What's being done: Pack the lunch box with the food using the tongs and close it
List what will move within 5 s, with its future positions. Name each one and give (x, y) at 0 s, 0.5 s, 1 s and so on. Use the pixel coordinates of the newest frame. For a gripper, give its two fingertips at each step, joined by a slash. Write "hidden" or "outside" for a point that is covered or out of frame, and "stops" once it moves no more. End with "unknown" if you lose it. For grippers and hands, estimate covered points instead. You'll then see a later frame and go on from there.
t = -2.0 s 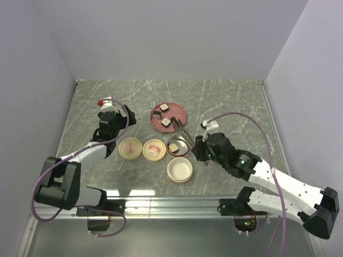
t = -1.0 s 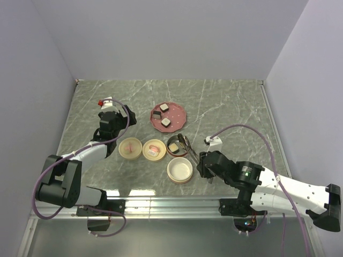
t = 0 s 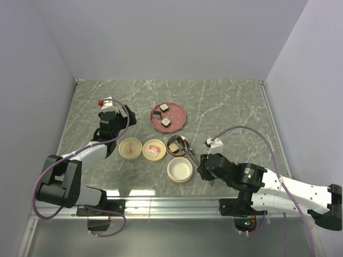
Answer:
metal tongs: (195, 160) (196, 160) (195, 158) (190, 146) (186, 139) (181, 133) (178, 130) (179, 131) (181, 134) (186, 144) (191, 153)
black and white sushi piece: (166, 123) (166, 123) (166, 123) (166, 123) (166, 123) (166, 123) (166, 122) (166, 122) (169, 124) (173, 131) (177, 137)
robot's right gripper: (198, 169)/(202, 168) (197, 169)/(204, 167) (197, 168)/(204, 165) (192, 158)/(199, 155) (186, 142)/(195, 140) (181, 138)/(188, 135) (179, 139)/(187, 135) (181, 138)/(184, 136) (183, 135)/(187, 133) (189, 139)/(194, 137) (191, 157)/(196, 155)

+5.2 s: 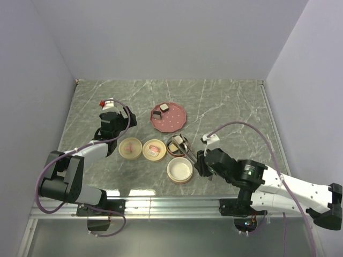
metal tongs: (192, 156) (195, 164) (197, 171) (199, 177) (199, 178) (199, 178) (200, 178) (198, 173) (192, 157) (185, 134) (178, 121)
black and white sushi piece: (178, 140) (181, 147) (181, 155) (181, 162) (182, 164) (182, 164) (182, 166) (182, 171) stops
robot's right gripper: (195, 164)/(200, 162) (202, 176)/(206, 174) (204, 180)/(208, 178) (203, 185)/(208, 182) (204, 186)/(209, 183) (204, 186)/(209, 183) (203, 186)/(209, 182) (203, 183)/(209, 180) (192, 167)/(200, 162) (185, 145)/(194, 141) (179, 129)/(187, 126)

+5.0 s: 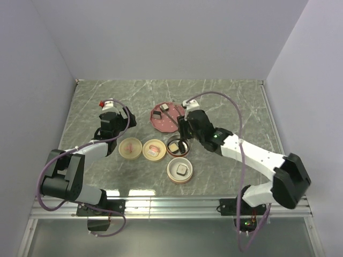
metal tongs: (178, 120) (175, 117) (174, 116) (174, 117) (175, 118) (185, 122) (188, 146) (194, 161) (199, 172) (199, 177) (196, 178)
black and white sushi piece: (164, 108) (164, 108) (164, 108) (164, 108) (164, 107) (175, 108) (174, 127) (178, 143) (182, 157) (181, 163) (178, 165)
robot's right gripper: (179, 129)/(187, 126) (174, 124)/(181, 121) (174, 122)/(181, 119) (175, 126)/(181, 124) (176, 124)/(179, 123) (188, 128)/(192, 127) (191, 153)/(195, 151) (198, 172)/(202, 170) (203, 183)/(207, 181) (204, 185)/(208, 183) (200, 186)/(204, 183)

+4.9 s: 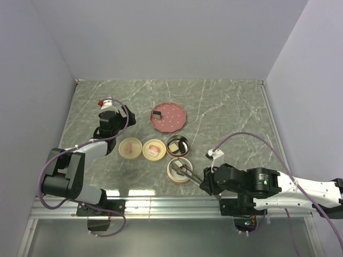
metal tongs: (196, 179) (195, 178) (197, 170) (200, 160) (190, 149) (178, 138) (175, 132) (175, 131) (175, 131) (175, 131) (176, 126)
robot's right gripper: (201, 186)/(204, 183) (199, 186)/(205, 182) (202, 180)/(209, 177) (202, 170)/(210, 167) (189, 157)/(197, 153) (181, 139)/(189, 135) (180, 132)/(187, 127) (188, 127)/(196, 123) (189, 130)/(196, 127) (187, 135)/(194, 132) (190, 133)/(192, 132)

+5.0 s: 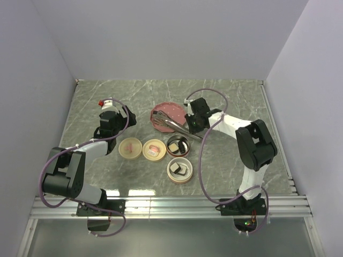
metal tongs: (176, 126) (183, 122) (193, 114) (197, 111) (202, 114) (202, 114) (203, 114) (202, 115) (202, 115) (188, 117) (180, 118)
black and white sushi piece: (157, 115) (163, 111) (166, 110) stops
robot's right gripper: (190, 133)/(192, 132) (193, 136)/(193, 136) (202, 126)/(202, 126) (206, 121)/(206, 121) (206, 124)/(213, 124) (201, 119)/(211, 119) (198, 120)/(208, 121) (200, 121)/(205, 121) (202, 125)/(204, 125) (188, 125)/(190, 125) (180, 128)/(183, 126)

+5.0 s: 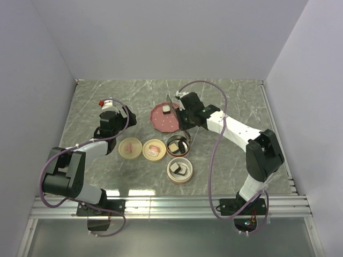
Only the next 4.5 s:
metal tongs: (180, 118) (177, 120) (177, 119) (177, 117) (177, 115) (176, 117) (175, 119) (179, 117) (186, 130) (192, 147)
black and white sushi piece: (166, 110) (166, 110) (167, 110) (167, 109) (167, 109) (167, 109) (167, 108) (171, 106) (175, 117) (179, 132)
robot's right gripper: (180, 127)/(183, 126) (178, 127)/(182, 126) (176, 124)/(182, 122) (177, 122)/(184, 120) (177, 120)/(184, 117) (176, 123)/(183, 120) (176, 124)/(181, 123) (181, 122)/(185, 120) (190, 134)/(194, 133) (195, 154)/(200, 152)

